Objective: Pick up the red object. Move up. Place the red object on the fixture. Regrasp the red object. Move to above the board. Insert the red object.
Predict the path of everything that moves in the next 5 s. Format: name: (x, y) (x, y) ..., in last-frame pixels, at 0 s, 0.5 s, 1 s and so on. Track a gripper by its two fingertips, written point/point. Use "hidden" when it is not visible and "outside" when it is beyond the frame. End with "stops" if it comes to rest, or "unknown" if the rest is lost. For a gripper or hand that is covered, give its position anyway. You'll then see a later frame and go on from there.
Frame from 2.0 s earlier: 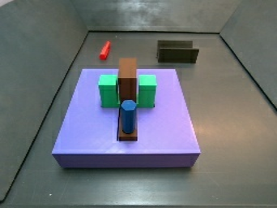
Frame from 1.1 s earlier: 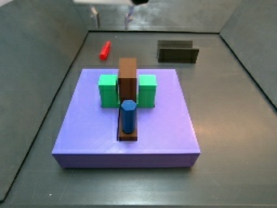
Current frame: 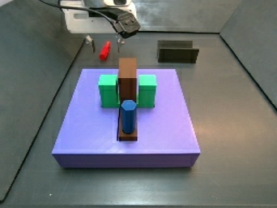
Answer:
red peg: (105, 51) (106, 51) (106, 51) (106, 51) (107, 52) (105, 39) (104, 37) (109, 33) (119, 31) (129, 32) (140, 33)
gripper: (119, 52)/(94, 52) (119, 56)/(94, 56) (112, 56)/(101, 56) (112, 56)/(101, 56) (112, 57)/(101, 57) (110, 44)/(99, 44) (110, 42)/(98, 42) (112, 39)/(101, 39) (124, 34)/(113, 35) (135, 36)/(124, 36) (146, 38)/(134, 38)

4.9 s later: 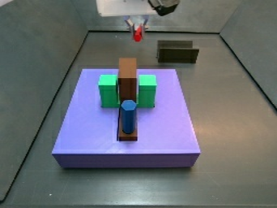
red peg: (138, 33) (150, 34) (161, 34) (172, 36) (182, 36) (188, 34) (186, 38) (184, 42) (183, 44) stops
gripper: (144, 37)/(132, 38) (154, 38)/(142, 38) (168, 38)/(155, 38) (180, 37)/(167, 38) (189, 37)/(176, 38) (196, 33)/(183, 34) (195, 36)/(182, 37) (192, 41)/(179, 43) (190, 44)/(178, 45) stops

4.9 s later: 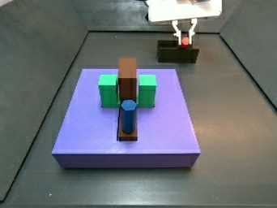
gripper: (191, 44)/(179, 45) (190, 44)/(178, 45) (198, 41)/(170, 44) (197, 20)/(166, 22) (205, 12)/(172, 13) (210, 12)/(179, 13) (210, 11)/(179, 12) (212, 14)/(181, 15) (209, 24)/(179, 26) (206, 28)/(176, 30) (201, 39)/(173, 42)

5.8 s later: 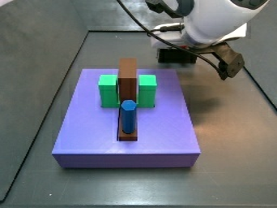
gripper: (197, 45)/(169, 47) (188, 46)/(176, 47) (187, 46)/(175, 47) (187, 46)/(175, 47) (194, 33)/(181, 35) outside outside outside outside outside outside

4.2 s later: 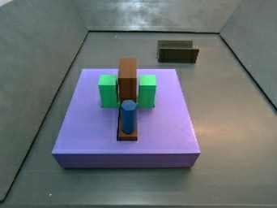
red peg: hidden hidden (135, 1) (131, 14) (125, 33) (124, 42) (124, 46) (131, 51) (131, 54) (130, 56) (129, 61)
gripper: outside outside outside (142, 6)/(120, 5) (135, 25)/(115, 24) (133, 33)/(114, 32) (134, 38)/(115, 37) (140, 43)/(121, 41) (140, 45)/(121, 44) (140, 48)/(122, 47) (138, 54)/(121, 53)

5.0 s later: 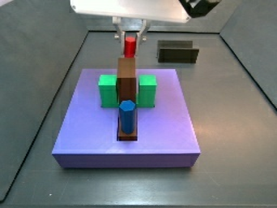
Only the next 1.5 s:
red peg: (129, 61) (130, 67) (132, 70) (131, 72)
gripper: (138, 54)/(121, 53) (138, 60)/(121, 60) (140, 61)/(123, 60) (139, 65)/(123, 66)

